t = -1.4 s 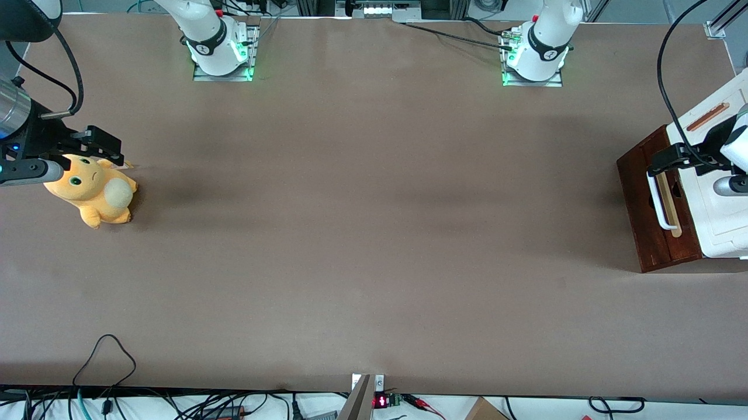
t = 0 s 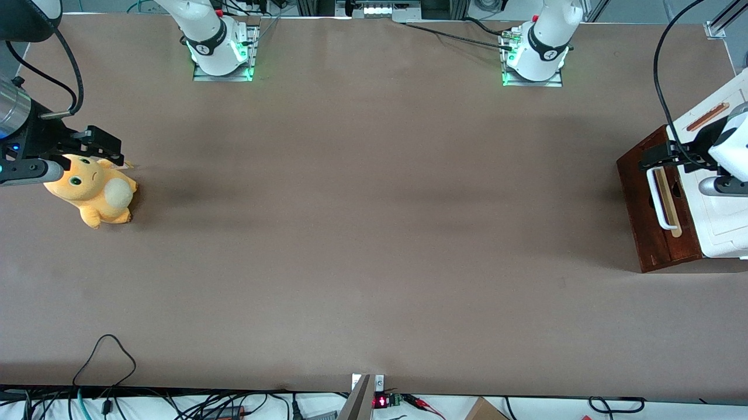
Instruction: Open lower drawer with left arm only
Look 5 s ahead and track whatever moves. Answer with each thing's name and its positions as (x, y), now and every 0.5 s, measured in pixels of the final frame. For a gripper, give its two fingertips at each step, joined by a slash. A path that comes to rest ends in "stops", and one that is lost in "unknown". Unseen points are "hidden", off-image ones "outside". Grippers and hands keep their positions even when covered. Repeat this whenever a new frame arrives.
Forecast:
wooden drawer with white handle: (699, 197) (699, 197) (699, 197) (699, 197) (699, 197) (699, 197) (699, 197) (697, 197) (694, 197) (681, 198) (662, 199)
gripper: (640, 168)/(684, 169) (627, 180)/(676, 175) (627, 191)/(666, 179) (631, 195)/(658, 184) (651, 202)/(674, 193) (658, 203)/(674, 197) (663, 204)/(676, 199) (666, 203)/(673, 201) (665, 203)/(670, 201) (647, 206)/(652, 204) (627, 208)/(632, 206)

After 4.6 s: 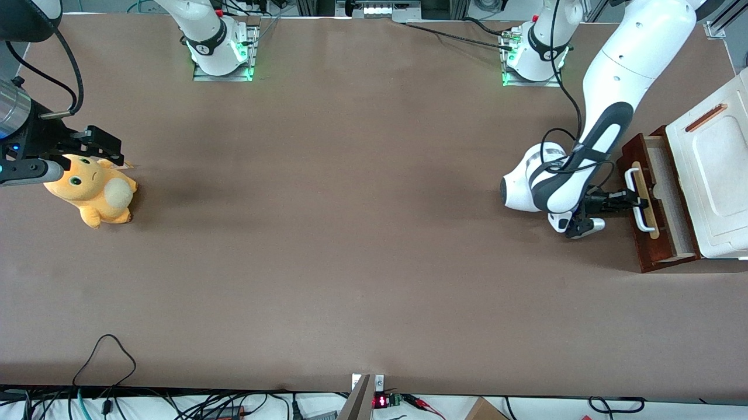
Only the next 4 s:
wooden drawer with white handle: (678, 198) (660, 199) stops
gripper: (644, 206)/(648, 204) (625, 208)/(630, 206) (621, 210)/(626, 207) (596, 215)/(619, 205) (571, 194)/(608, 183) (581, 171)/(630, 161) (620, 167)/(668, 162) (616, 168)/(663, 163) (614, 167)/(661, 163)

